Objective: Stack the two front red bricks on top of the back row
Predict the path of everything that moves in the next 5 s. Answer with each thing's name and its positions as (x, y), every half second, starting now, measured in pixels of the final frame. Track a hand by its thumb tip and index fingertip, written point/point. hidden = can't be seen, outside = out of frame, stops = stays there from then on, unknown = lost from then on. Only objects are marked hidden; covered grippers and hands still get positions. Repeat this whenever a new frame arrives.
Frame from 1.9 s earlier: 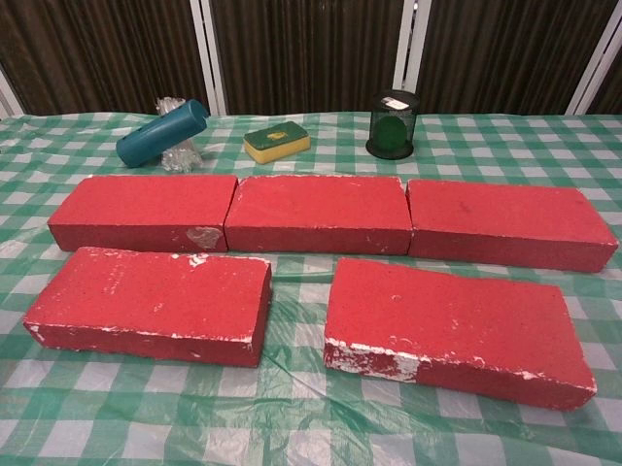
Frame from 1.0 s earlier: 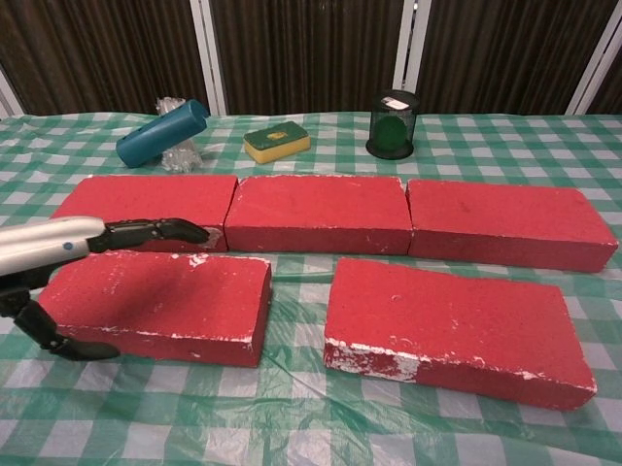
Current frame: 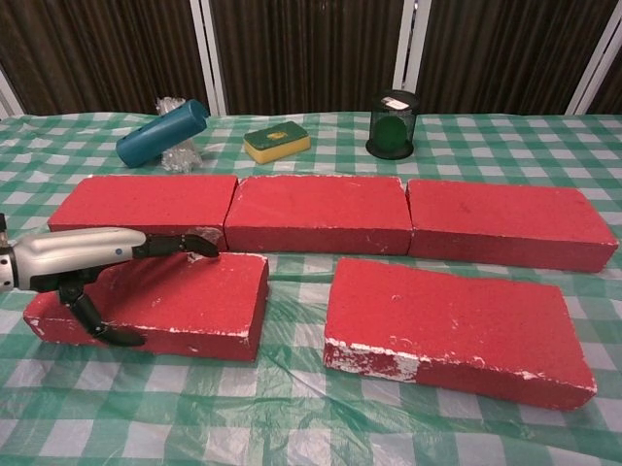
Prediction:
red brick with small white chips: (152, 301) (145, 290) (177, 204) (229, 165) (242, 177) (240, 182) (238, 184) stops
left robot hand: (146, 341)/(219, 254) (139, 330)/(217, 235) (177, 238)/(246, 149) (236, 188)/(285, 118) (248, 200)/(298, 131) (248, 205)/(296, 136) (245, 207)/(294, 139) (244, 208)/(293, 140) (242, 208)/(292, 141) stops

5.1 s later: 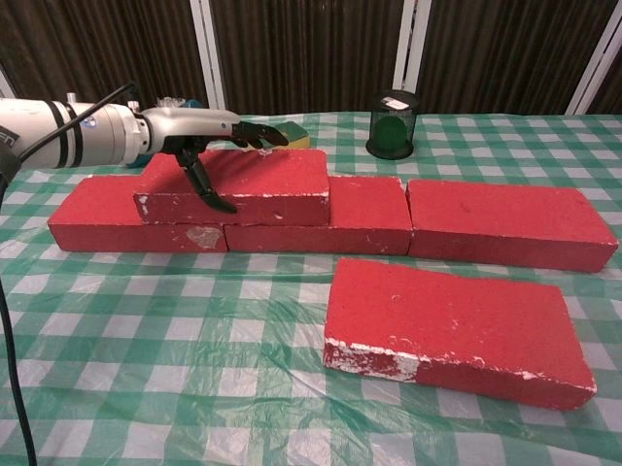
red brick with large white patch: (454, 331) (454, 331) (454, 331) (454, 331) (454, 331) (463, 307) (490, 208) (478, 131) (461, 162) (449, 180) (450, 181)
left robot hand: (237, 211)/(289, 143) (228, 195)/(285, 111) (25, 291)/(88, 178) (2, 302)/(60, 188) (0, 301)/(58, 187) (0, 299)/(56, 185) (0, 288)/(46, 174) (0, 294)/(52, 182) stops
right robot hand: outside outside (620, 325)/(580, 215) (510, 371)/(468, 249) (468, 382)/(437, 269) (479, 355)/(445, 246) (508, 253)/(473, 152) (498, 161)/(469, 84) (478, 187)/(446, 121) (470, 205)/(434, 139) (467, 206)/(435, 141)

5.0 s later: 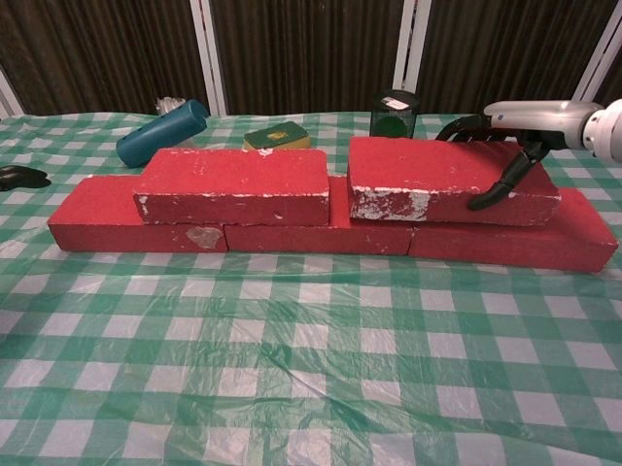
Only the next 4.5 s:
red brick with large white patch: (450, 181) (447, 189) (443, 186) (442, 189) (439, 189) (439, 189) (439, 189) (437, 189) (428, 189) (422, 190)
right robot hand: (467, 206)/(435, 141) (463, 214)/(429, 140) (460, 212)/(426, 137) (458, 216)/(425, 142) (463, 210)/(435, 137) (523, 179)/(500, 103) (583, 193)/(559, 125) (562, 223)/(535, 160) (544, 225)/(515, 160) (539, 226)/(510, 160)

